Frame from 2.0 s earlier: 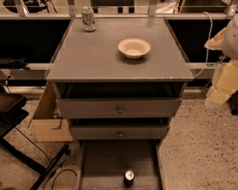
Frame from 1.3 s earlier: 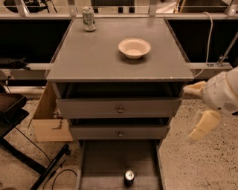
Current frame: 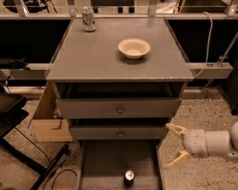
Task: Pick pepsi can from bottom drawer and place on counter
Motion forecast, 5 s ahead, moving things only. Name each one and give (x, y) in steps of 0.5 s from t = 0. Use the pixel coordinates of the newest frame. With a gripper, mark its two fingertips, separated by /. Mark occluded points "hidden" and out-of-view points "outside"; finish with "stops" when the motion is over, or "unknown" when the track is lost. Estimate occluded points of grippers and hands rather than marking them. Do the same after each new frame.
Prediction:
robot gripper: (167, 125)/(164, 168) (164, 130)/(162, 171) (161, 135)/(159, 174) (158, 140)/(157, 177) (154, 145)/(154, 181) (148, 149)/(149, 184) (140, 155)/(140, 187) (133, 159)/(132, 189) (129, 159)/(127, 189) (125, 161)/(124, 189) (121, 165)/(120, 186)

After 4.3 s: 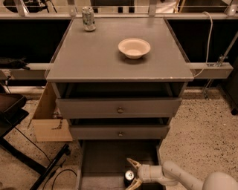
blue pepsi can: (129, 178) (128, 178) (128, 178) (127, 178) (128, 178) (132, 178) (142, 180) (149, 173) (161, 153) (171, 134) (178, 118)
robot gripper: (127, 159)/(126, 189) (122, 163)/(122, 187) (121, 166)/(120, 184) (121, 167)/(121, 183) (122, 168)/(122, 181) (126, 168)/(126, 181) (136, 169)/(136, 181) (141, 163)/(143, 175) (151, 141)/(154, 155) (159, 122)/(164, 136) (165, 105)/(169, 119)

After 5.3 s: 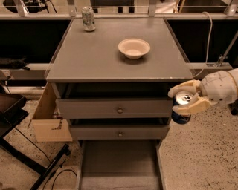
blue pepsi can: (183, 108) (168, 92) (141, 59) (117, 43) (101, 41) (93, 46) (91, 49) stops
robot gripper: (169, 94)/(173, 108) (156, 77)/(159, 91) (130, 43)/(131, 55) (106, 27)/(106, 35) (91, 25)/(90, 32) (84, 32)/(81, 38) (82, 35)/(78, 42) (82, 35)/(78, 42) (82, 35)/(76, 44) (93, 26)/(81, 43) (111, 13)/(96, 30)

